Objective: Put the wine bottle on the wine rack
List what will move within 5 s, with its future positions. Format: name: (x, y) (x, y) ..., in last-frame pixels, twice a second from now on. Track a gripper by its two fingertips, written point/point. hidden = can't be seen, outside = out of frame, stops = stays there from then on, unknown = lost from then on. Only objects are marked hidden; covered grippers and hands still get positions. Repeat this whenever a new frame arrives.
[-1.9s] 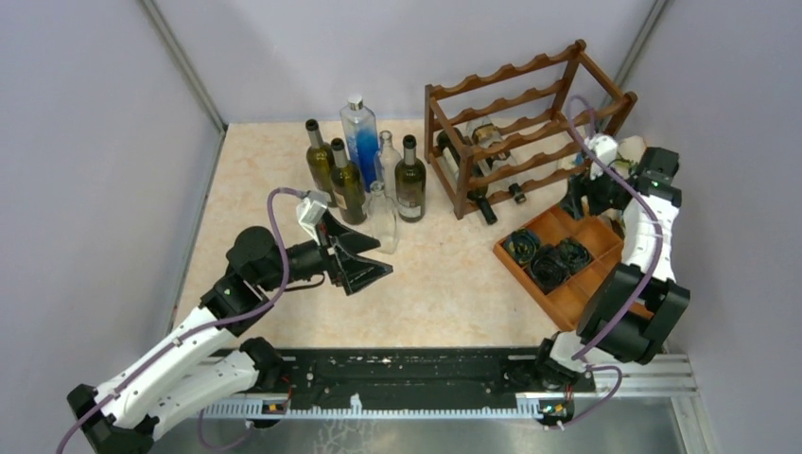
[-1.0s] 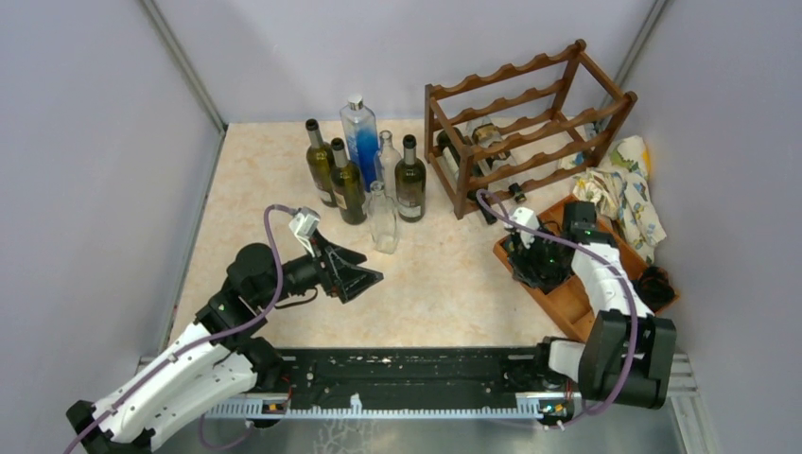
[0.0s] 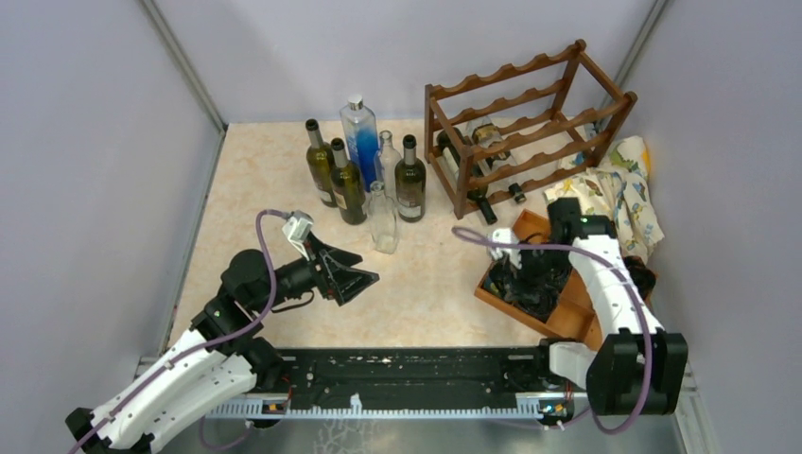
clear square glass bottle: (383, 219) (383, 219) (383, 219) (383, 219) (383, 219) (383, 219) (384, 219) (386, 218) hidden (403, 266) hidden
robot's left gripper: (362, 258)/(378, 275) (360, 256)/(376, 274) (359, 255)/(376, 273) (359, 255)/(376, 273) (357, 226)/(379, 245) (356, 176)/(390, 192) (367, 187)/(392, 199) (383, 192)/(394, 200) (418, 255)/(422, 269) (432, 257)/(435, 271) (425, 296)/(427, 308)
robot's right gripper: (507, 297)/(506, 270) (551, 206)/(551, 205) (535, 218)/(535, 217) (500, 244)/(500, 243) (499, 226)/(510, 204) (495, 257)/(518, 230) (502, 251)/(528, 225) (502, 250)/(528, 224) (499, 254)/(524, 227) (504, 251)/(531, 227) (506, 250)/(534, 227)

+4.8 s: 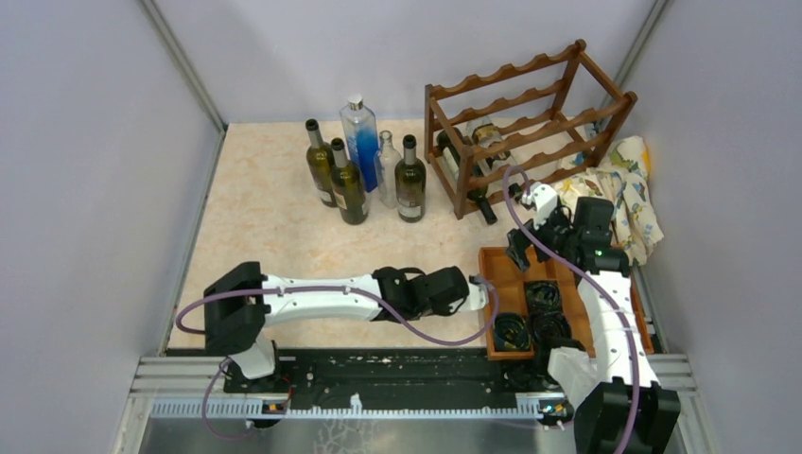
clear square glass bottle: hidden (373, 314) (373, 314) (382, 311) (390, 309) (393, 308) (395, 301) (400, 288) (417, 277) (453, 259) (504, 251)
robot's left gripper: (427, 287)/(430, 299) (429, 297)/(431, 316) (436, 286)/(445, 317) (424, 322)/(429, 330) (378, 340)/(378, 340) (365, 325)/(365, 325) (370, 316)/(370, 316) (372, 303)/(386, 304) (370, 263)/(383, 271) (369, 233)/(392, 251) (367, 228)/(391, 250)
robot's right gripper: (506, 250)/(534, 227) (506, 250)/(534, 227) (506, 250)/(534, 228) (502, 255)/(527, 231) (476, 281)/(485, 244) (433, 320)/(423, 283) (419, 301)/(419, 295) (434, 290)/(434, 282) (450, 286)/(451, 279) (496, 273)/(498, 266) (547, 275)/(551, 268)

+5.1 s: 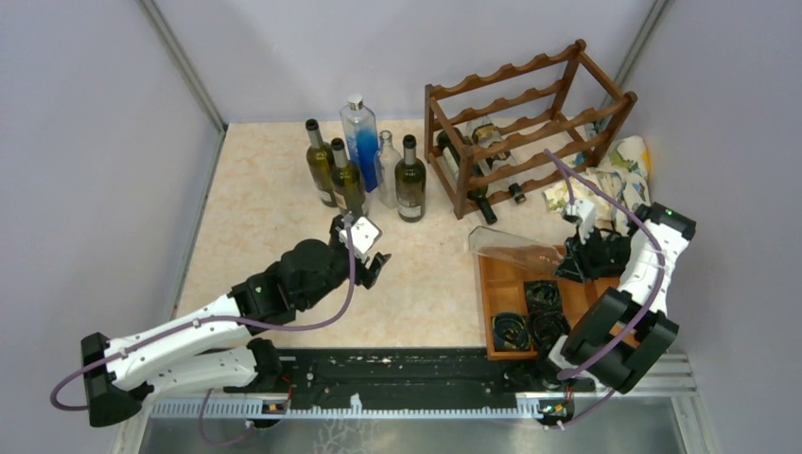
clear square glass bottle: (515, 250) (549, 230) (572, 209) (569, 200) (561, 187) (546, 174) (542, 167) (538, 161) (534, 153) (530, 145) (527, 144)
robot's left gripper: (366, 231)/(390, 254) (358, 228)/(383, 252) (353, 234)/(379, 261) (353, 235)/(379, 263) (353, 235)/(379, 263) (355, 237)/(380, 266) stops
robot's right gripper: (555, 273)/(559, 266) (590, 260)/(596, 255) (609, 237)/(617, 233) (593, 227)/(601, 224) (577, 211)/(585, 209) (567, 201)/(575, 198) (562, 197)/(570, 195) (555, 191)/(562, 188) (552, 178)/(559, 175) (544, 175)/(551, 172) (542, 170)/(549, 167)

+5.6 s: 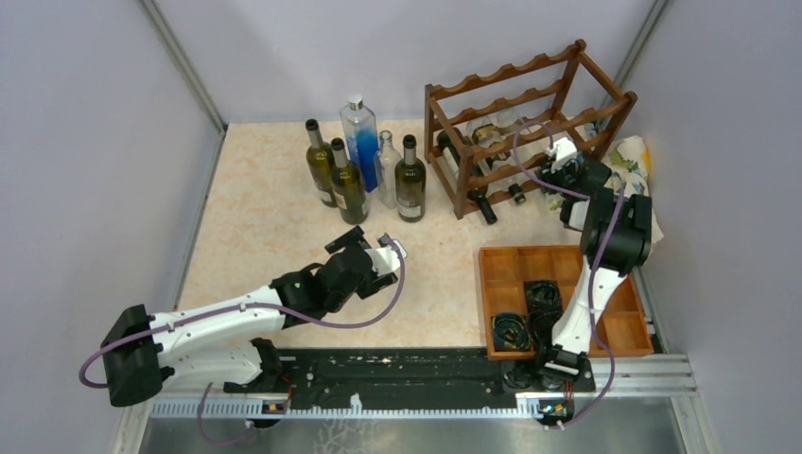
dark wine bottle with brown label: (410, 184) (410, 184) (410, 184) (410, 184) (410, 184) (410, 184) (410, 184) (410, 184) (410, 184) (410, 189) (400, 222)
robot's left gripper: (351, 239)/(374, 268) (351, 238)/(374, 268) (351, 238)/(374, 268) (355, 233)/(382, 263) (364, 235)/(390, 253) (379, 214)/(409, 225) (375, 169)/(400, 183) (393, 159)/(415, 174) (402, 142)/(420, 155) (417, 150)/(424, 156) (424, 191)/(427, 202)
robot's right gripper: (536, 170)/(548, 164) (533, 172)/(553, 162) (553, 176)/(575, 165) (543, 199)/(571, 181) (513, 244)/(538, 224) (516, 248)/(546, 227) (509, 251)/(536, 227) stops

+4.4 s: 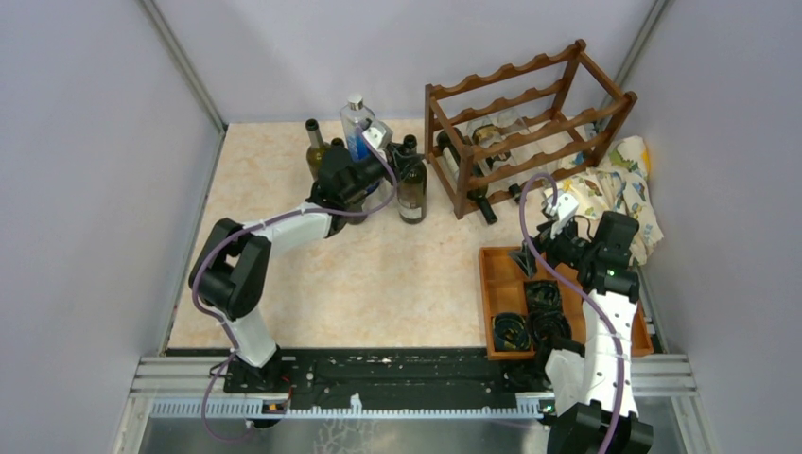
dark wine bottle with brown label: (411, 186) (402, 214) (385, 271) (408, 272) stops
robot's left gripper: (417, 148)/(422, 153) (420, 181)/(424, 192) (432, 267)/(431, 279) (446, 286)/(441, 297) (452, 287)/(447, 298) (456, 294)/(450, 303) (462, 293)/(450, 312) (461, 288)/(449, 323) (448, 280)/(456, 321) (397, 293)/(416, 308) (388, 291)/(407, 287)
robot's right gripper: (509, 251)/(536, 228) (509, 251)/(537, 228) (509, 251)/(536, 228) (509, 252)/(536, 228) (509, 252)/(536, 229) (509, 252)/(536, 229) (509, 252)/(536, 228) (509, 252)/(536, 229) (502, 255)/(525, 229) (460, 294)/(467, 263) (449, 306)/(454, 280)

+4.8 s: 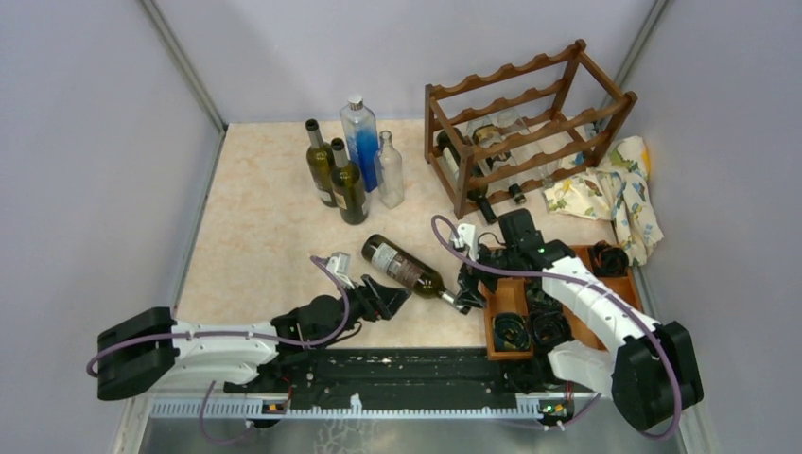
dark wine bottle with brown label: (410, 270) (409, 268) (410, 265) (413, 263) (417, 263) (428, 250) (453, 242) (481, 237) (517, 230) (560, 216) (591, 203)
robot's left gripper: (391, 290)/(410, 290) (392, 291)/(409, 281) (392, 291)/(409, 281) (387, 290)/(403, 278) (388, 284)/(403, 273) (394, 278)/(411, 273) (380, 245)/(401, 255) (363, 217)/(394, 232) (355, 219)/(387, 239) (350, 219)/(381, 241) (346, 217)/(378, 239)
robot's right gripper: (454, 301)/(460, 273) (444, 312)/(449, 287) (446, 299)/(448, 292) (448, 294)/(452, 288) (454, 282)/(458, 277) (465, 273)/(468, 270) (490, 266)/(492, 260) (519, 263)/(522, 258) (549, 266)/(554, 261) (597, 251)/(603, 248) (611, 239)/(619, 238)

